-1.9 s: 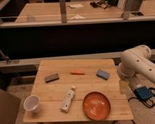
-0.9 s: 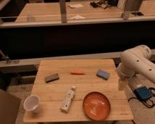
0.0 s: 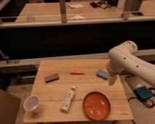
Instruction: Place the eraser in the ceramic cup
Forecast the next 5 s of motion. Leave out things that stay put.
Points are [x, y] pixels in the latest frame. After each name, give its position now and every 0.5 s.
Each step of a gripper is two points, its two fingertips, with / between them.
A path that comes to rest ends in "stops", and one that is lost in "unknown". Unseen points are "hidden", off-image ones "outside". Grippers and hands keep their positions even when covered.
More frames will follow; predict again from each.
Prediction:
robot's right gripper: [109, 84]/[104, 67] [99, 80]/[95, 64] [93, 79]/[88, 62] [87, 78]/[81, 62] [83, 78]/[76, 62] [80, 77]/[72, 62] [75, 76]/[67, 62] [71, 76]/[62, 62] [69, 76]/[60, 63] [67, 76]/[57, 63] [66, 76]/[56, 64]

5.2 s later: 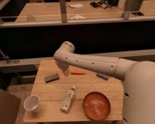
robot's right gripper: [66, 76]/[55, 64] [65, 77]/[55, 65] [64, 77]/[54, 65] [63, 77]/[54, 65] [62, 77]/[54, 65] [62, 78]/[54, 65] [60, 78]/[53, 66] [59, 78]/[52, 66] [57, 79]/[51, 66] [56, 79]/[50, 66] [55, 80]/[49, 68]

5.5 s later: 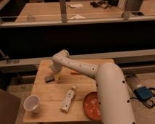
dark gray eraser: [52, 78] [52, 78] [52, 78] [52, 78] [52, 78] [52, 78] [50, 76] [51, 76] stops
robot's right gripper: [55, 80]/[48, 69] [55, 81]/[48, 69] [55, 81]/[48, 70] [55, 82]/[47, 70] [55, 82]/[48, 71] [53, 79]/[49, 74] [52, 77]/[51, 76] [52, 76]/[52, 75] [53, 76]/[52, 75] [53, 76]/[53, 75] [53, 74]/[53, 73]

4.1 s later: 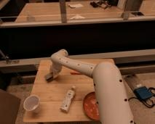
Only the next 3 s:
dark gray eraser: [51, 76] [51, 75] [51, 75] [51, 74] [49, 75] [48, 76] [46, 76]
robot's right gripper: [53, 76]/[52, 75] [53, 75]/[53, 75] [53, 74]/[53, 74] [53, 75]/[52, 74] [53, 75]/[52, 74] [51, 76]/[51, 75] [50, 76]/[49, 75]

